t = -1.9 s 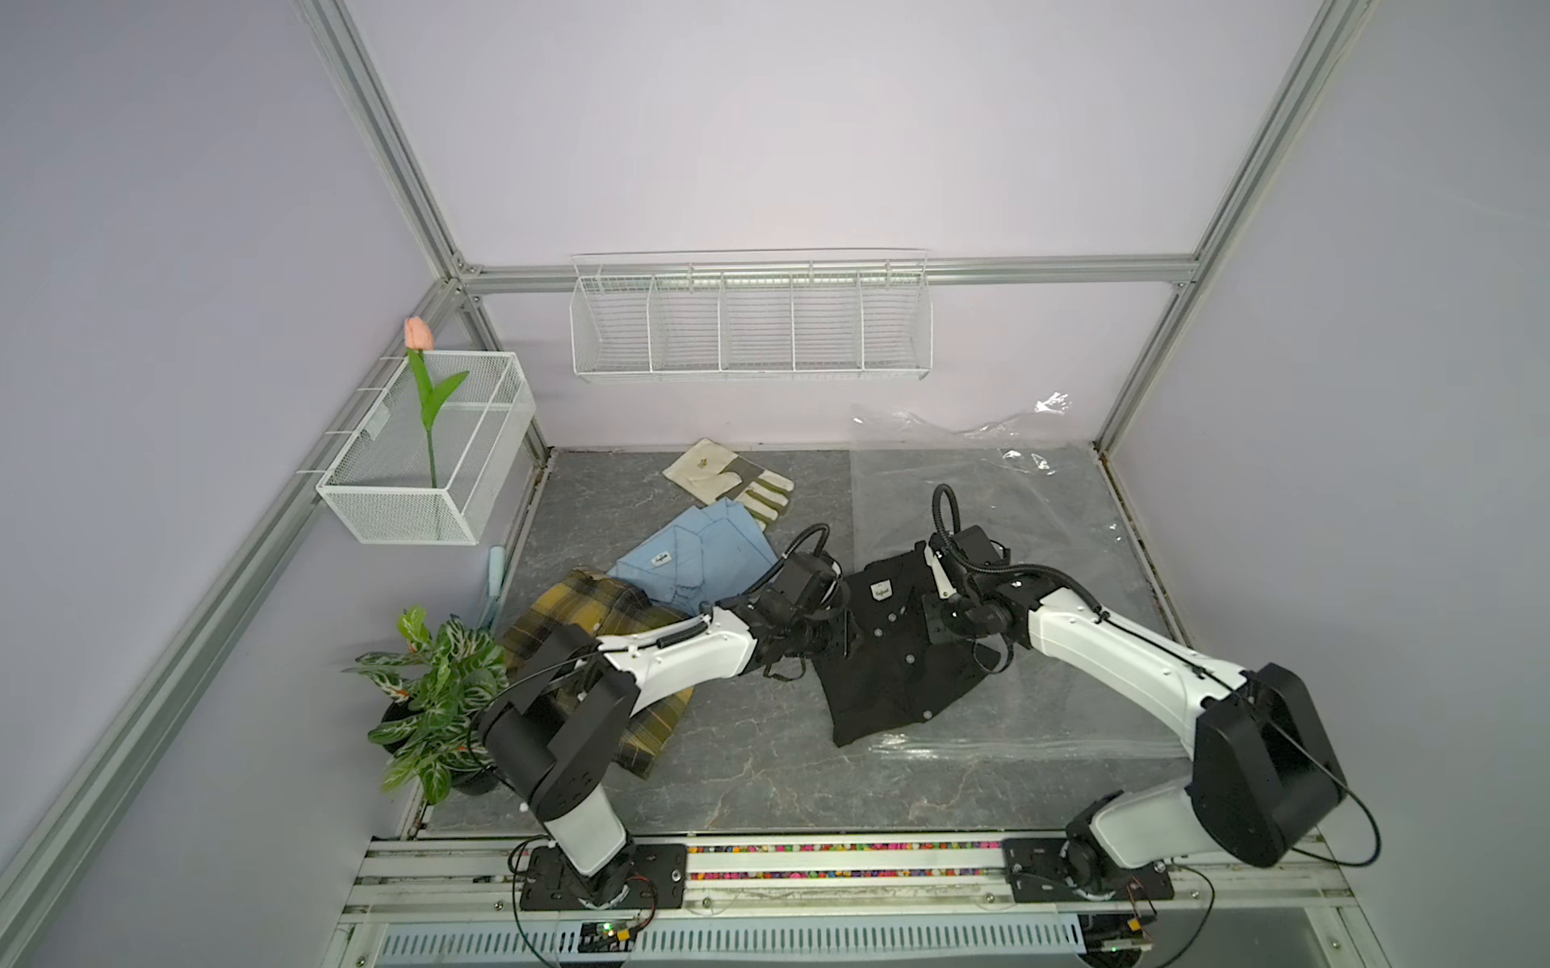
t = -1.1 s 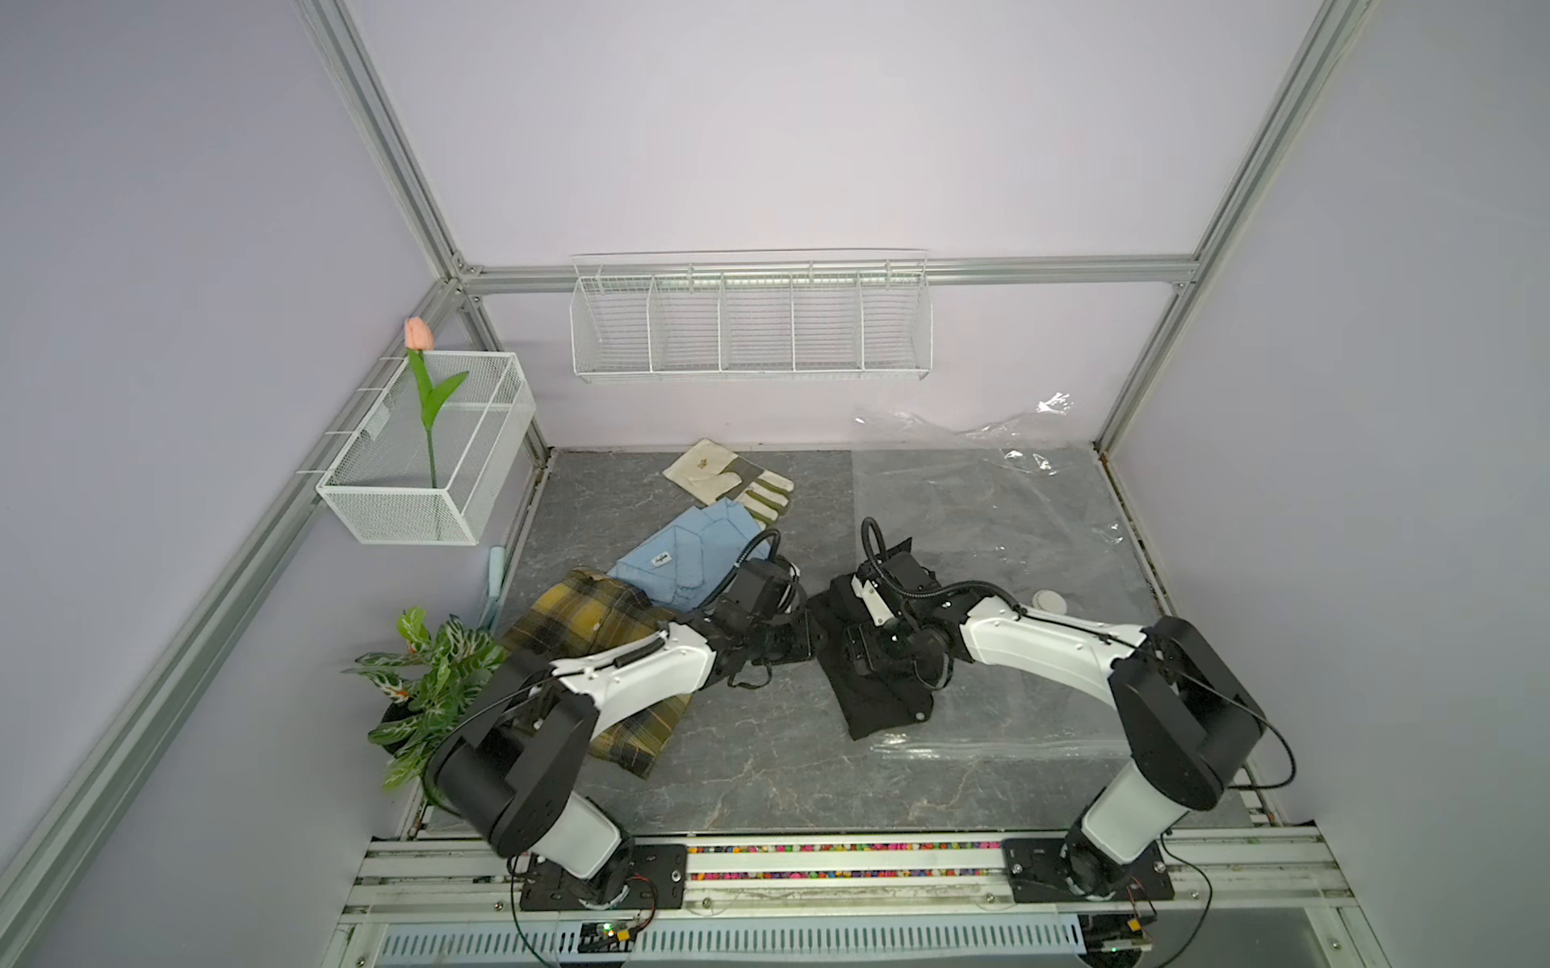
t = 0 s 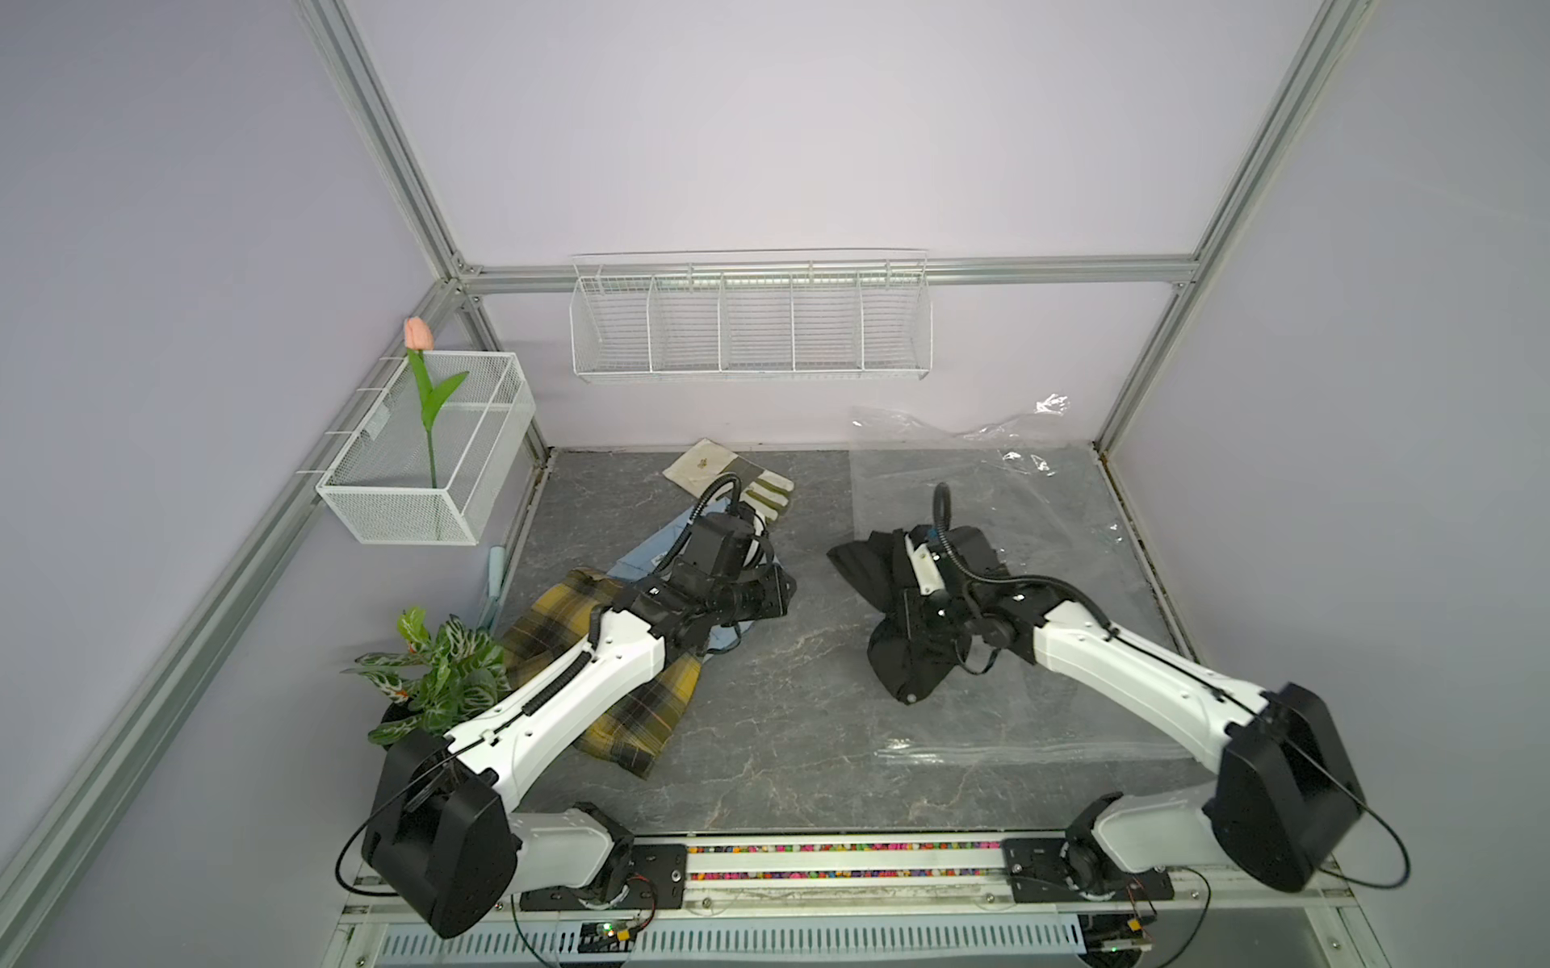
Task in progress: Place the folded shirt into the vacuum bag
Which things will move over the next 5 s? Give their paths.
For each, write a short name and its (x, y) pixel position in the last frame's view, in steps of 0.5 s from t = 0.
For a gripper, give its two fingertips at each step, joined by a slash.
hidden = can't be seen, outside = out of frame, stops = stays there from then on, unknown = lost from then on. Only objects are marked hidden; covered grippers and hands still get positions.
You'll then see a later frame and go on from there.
black shirt: (911, 605) (1034, 625) (1056, 647) (1037, 657) (996, 642) (952, 622) (1009, 616) (1029, 620) stops
clear plastic vacuum bag: (1003, 595) (1003, 595) (1003, 595) (1003, 595) (983, 592) (959, 588) stops
robot's left gripper: (780, 588)/(795, 586) (857, 596)/(873, 596) (909, 620)/(925, 623) (881, 650)/(895, 653) (845, 665)/(860, 667) (841, 646)/(865, 654) (933, 707)/(965, 742) (946, 718)/(966, 745) (945, 701)/(951, 710) (931, 700)/(950, 724) (935, 717)/(959, 752)
robot's right gripper: (890, 614)/(898, 613) (1048, 605)/(1056, 610) (1060, 635)/(1068, 642) (1036, 648)/(1044, 654) (990, 627)/(997, 631) (937, 615)/(944, 619) (1012, 606)/(1019, 611) stops

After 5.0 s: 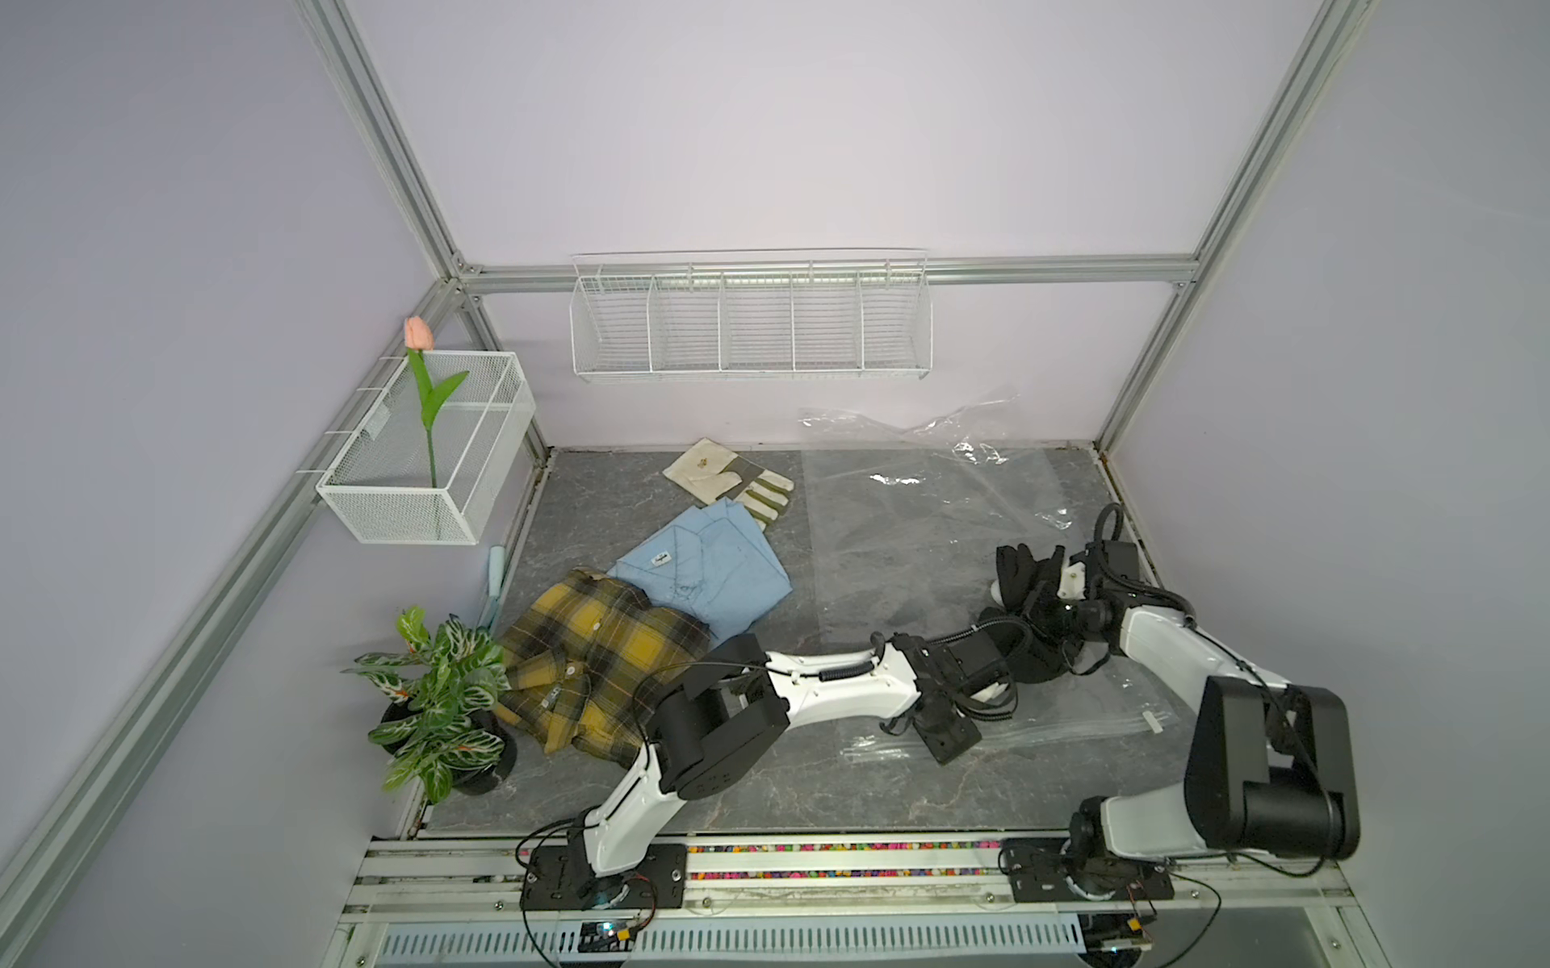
black shirt: (1029, 620) (1029, 620) (1029, 620) (1029, 620) (1031, 600) (1029, 618) (1024, 649) (1007, 678) (987, 704) (977, 699) (973, 692)
clear plastic vacuum bag: (964, 588) (964, 588) (969, 583) (966, 581) (964, 579) (959, 569) (954, 558) (953, 551) stops
robot's left gripper: (935, 717)/(959, 752) (940, 723)/(962, 758) (940, 715)/(947, 724) (930, 712)/(935, 719) (929, 697)/(930, 698) (934, 649)/(934, 649) (943, 616)/(944, 616) (950, 601)/(951, 601) (955, 587)/(956, 588) (960, 570)/(961, 570) (962, 588)/(963, 589)
robot's right gripper: (1011, 616)/(1018, 621) (1011, 616)/(1017, 622) (1012, 616)/(1019, 621) (1012, 616)/(1018, 621) (1014, 594)/(1021, 599) (1025, 615)/(1033, 619) (989, 647)/(997, 648) (975, 678)/(983, 677) (959, 717)/(967, 716) (947, 695)/(955, 696) (942, 691)/(950, 692)

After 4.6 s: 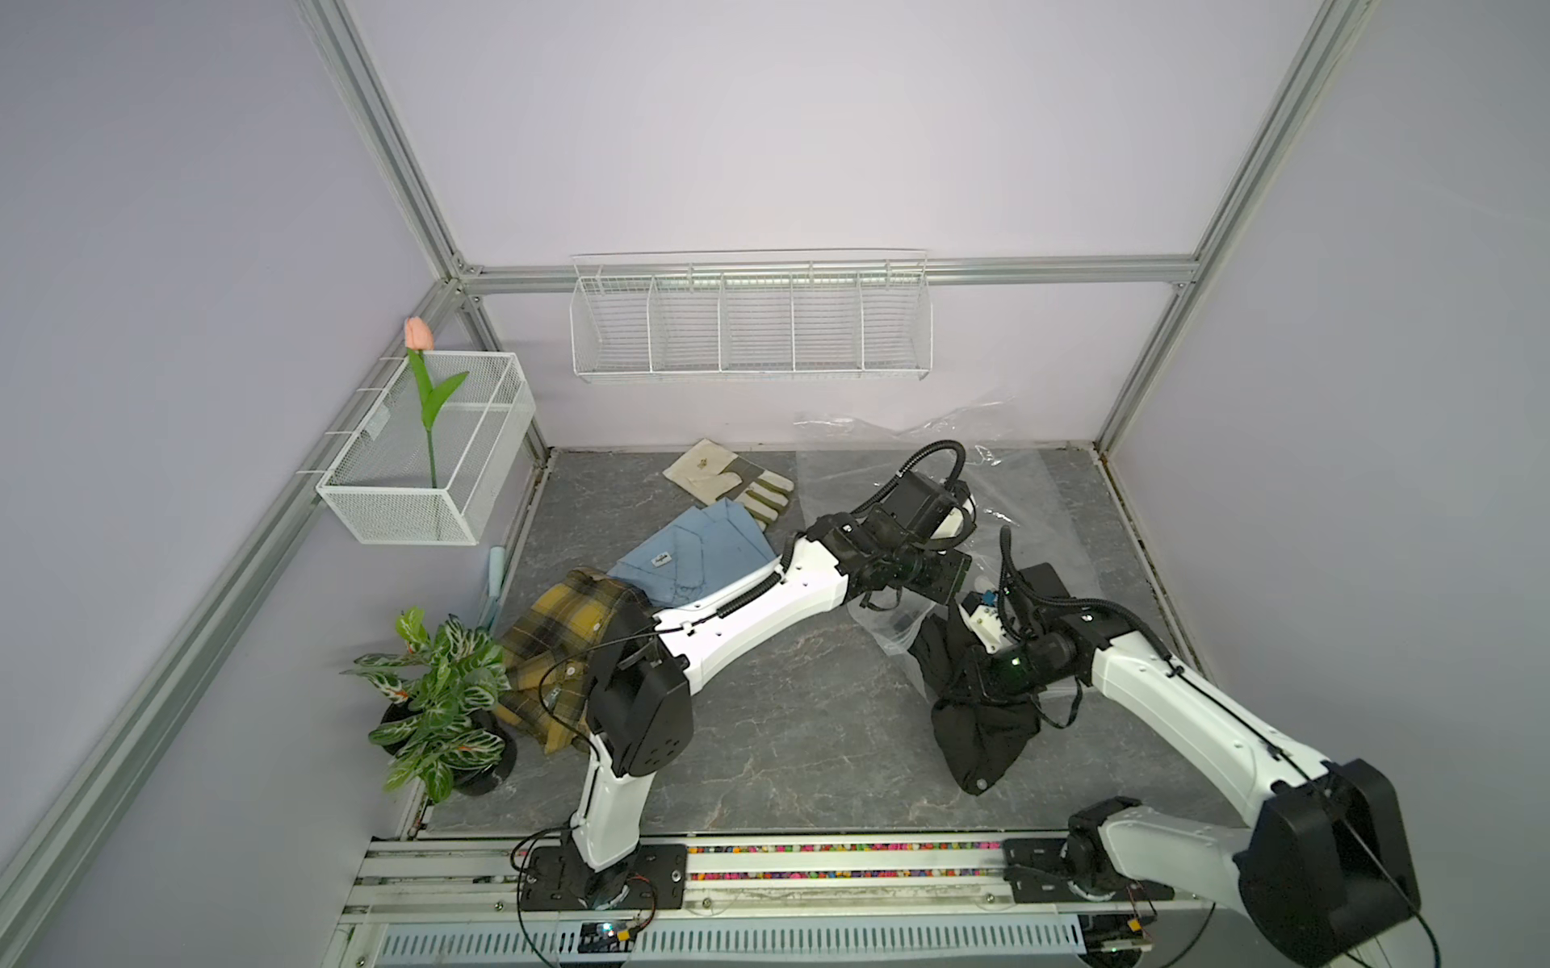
black shirt: (976, 697) (973, 691) (969, 685) (966, 678) (964, 670) (962, 660) (973, 674) (979, 681) stops
robot's left gripper: (962, 578)/(962, 578) (965, 588)/(965, 588) (960, 598)/(961, 598) (965, 605)/(965, 605) (966, 600)/(967, 600) (966, 599)/(967, 600) (964, 608)/(965, 608) (957, 616)/(958, 617) (957, 619)/(958, 619) (958, 608)/(959, 608) (982, 637)/(983, 637)
robot's right gripper: (946, 696)/(954, 697) (943, 679)/(950, 681) (943, 682)/(951, 683) (940, 670)/(948, 671) (940, 650)/(948, 651) (938, 639)/(948, 640) (925, 652)/(968, 657) (947, 672)/(993, 690) (966, 666)/(1013, 687) (996, 704)/(1033, 728) (992, 655)/(1007, 664)

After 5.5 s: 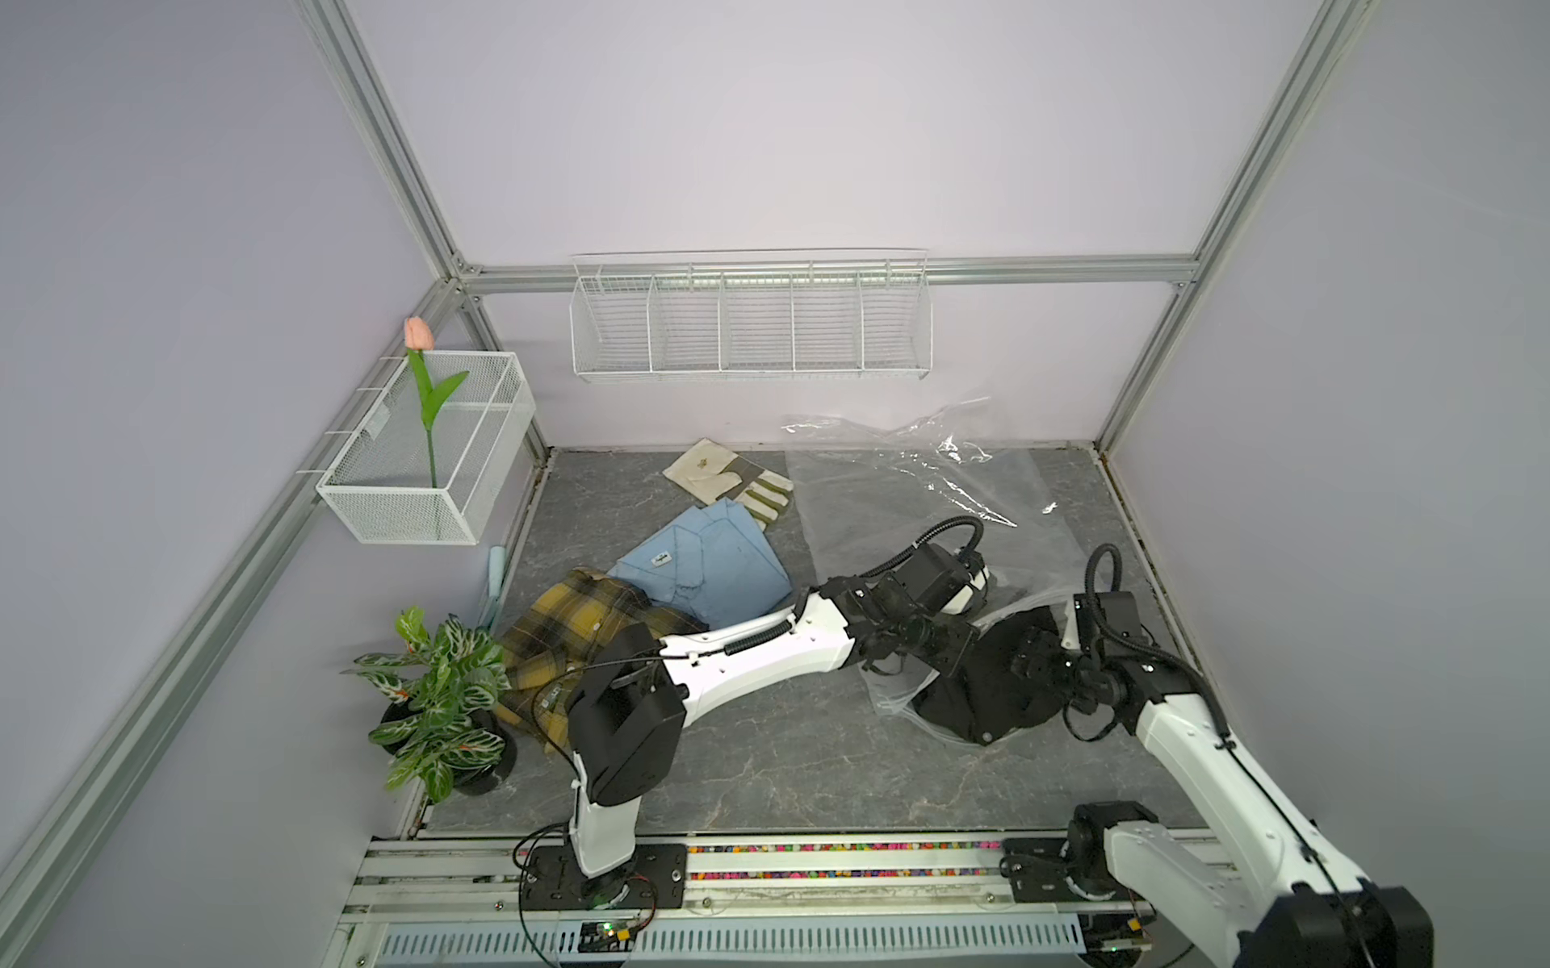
black shirt: (993, 678) (995, 673) (994, 670) (996, 666) (996, 648) (972, 626) (984, 610) (969, 619) (964, 622) (962, 614) (959, 605)
clear plastic vacuum bag: (945, 566) (945, 564) (949, 567) (950, 569) (930, 563) (910, 552) (914, 545) (929, 577) (934, 586) (952, 581) (974, 576)
robot's left gripper: (966, 645)/(967, 645) (970, 626)/(971, 627) (980, 613)/(980, 613) (976, 652)/(977, 653) (1016, 581)/(1017, 581) (983, 635)/(984, 635) (1040, 594)/(1040, 594) (993, 695)/(1006, 707) (819, 643)/(851, 644) (834, 594)/(858, 590) (838, 566)/(865, 565)
robot's right gripper: (1010, 653)/(1052, 678) (1004, 663)/(1046, 689) (979, 706)/(1012, 736) (1009, 651)/(1016, 661) (998, 657)/(1000, 661) (962, 624)/(963, 626) (995, 622)/(995, 624) (1020, 636)/(1020, 638) (1019, 642)/(1020, 644) (1009, 657)/(1010, 659) (999, 657)/(1000, 659)

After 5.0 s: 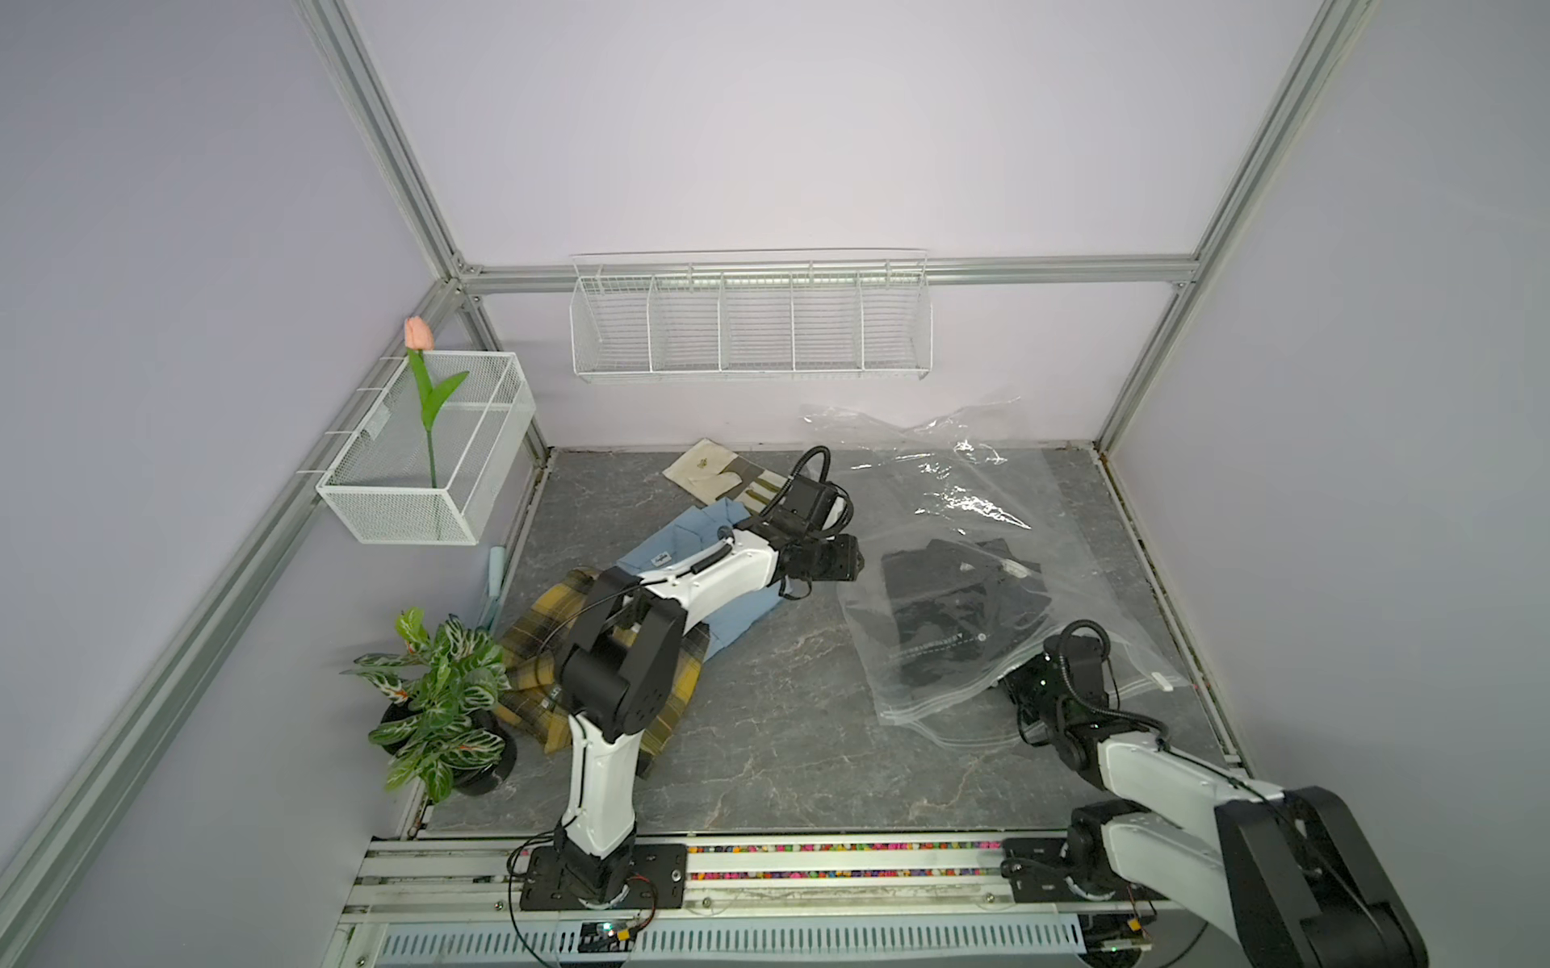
black shirt: (959, 605) (959, 603) (959, 603) (957, 597) (953, 584) (948, 570) stops
robot's left gripper: (838, 566)/(865, 565) (957, 633)/(996, 670) (982, 635)/(988, 643) (992, 599)/(992, 600) (984, 596)/(985, 597) (986, 605)/(987, 606) (957, 592)/(957, 592) (947, 552)/(947, 552) (947, 575)/(948, 575) (911, 633)/(932, 646) (772, 577)/(811, 583)
robot's right gripper: (999, 657)/(1000, 659) (995, 644)/(996, 646) (993, 640)/(994, 642) (981, 616)/(982, 618) (975, 584)/(976, 586) (977, 578)/(978, 580) (982, 570)/(994, 601) (956, 607)/(977, 631) (950, 612)/(974, 626) (940, 572)/(967, 586) (918, 574)/(948, 588)

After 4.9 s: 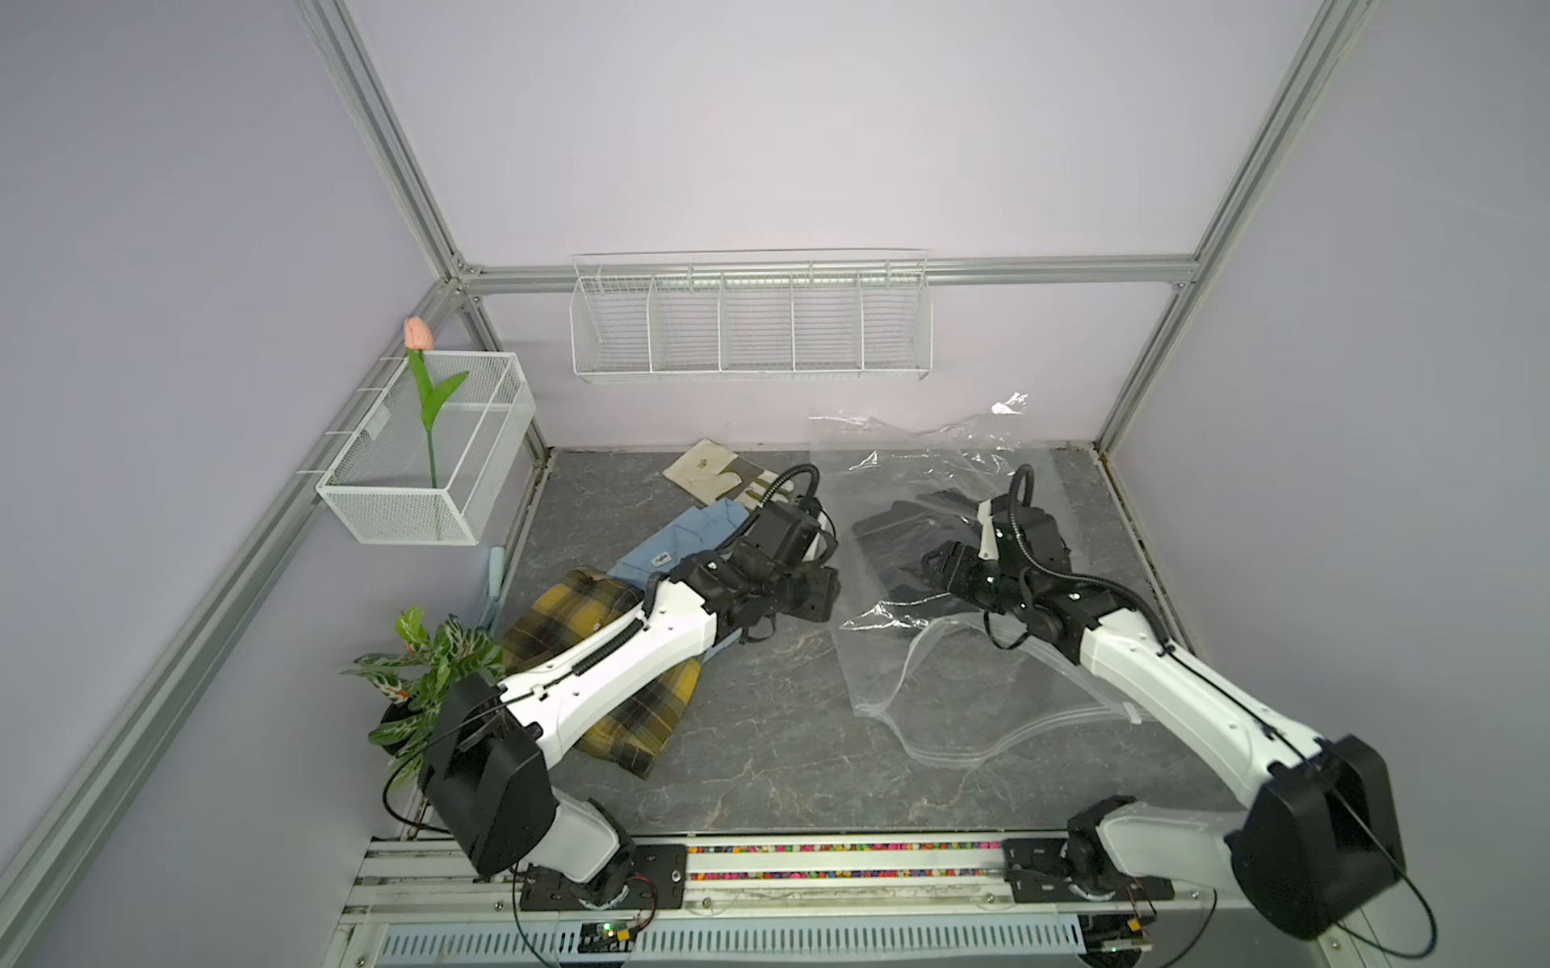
black shirt: (947, 561) (949, 564) (951, 565) (952, 566) (953, 566) (954, 566) (954, 566) (954, 566) (954, 566) (973, 559) (986, 554)
clear plastic vacuum bag: (964, 583) (974, 590) (974, 594) (974, 595) (973, 595) (971, 595) (971, 595) (971, 595) (971, 595) (989, 592) (1000, 590)
light blue folded shirt: (702, 571) (702, 571) (705, 571) (728, 563) (790, 572) (842, 608) (850, 617) (849, 617) (832, 617) (846, 619) (856, 620)
yellow plaid shirt: (601, 665) (601, 665) (605, 665) (636, 659) (690, 649) (707, 649) (707, 651) (707, 651) (670, 653) (647, 652) (638, 651)
robot's left gripper: (803, 582)/(838, 590) (751, 566)/(795, 571) (765, 580)/(778, 582) (778, 541)/(780, 541) (842, 552)/(844, 553) (842, 614)/(861, 619) (817, 612)/(837, 613) (808, 631)/(823, 631) (756, 638)/(770, 635) (708, 648)/(725, 645) (764, 651)/(789, 646)
robot's right gripper: (923, 559)/(954, 573) (943, 648)/(976, 661) (944, 640)/(976, 654) (913, 639)/(945, 649) (864, 630)/(890, 643) (898, 590)/(918, 615) (873, 599)/(902, 625) (870, 624)/(908, 637) (883, 623)/(885, 624) (932, 620)/(940, 625) (900, 637)/(929, 648)

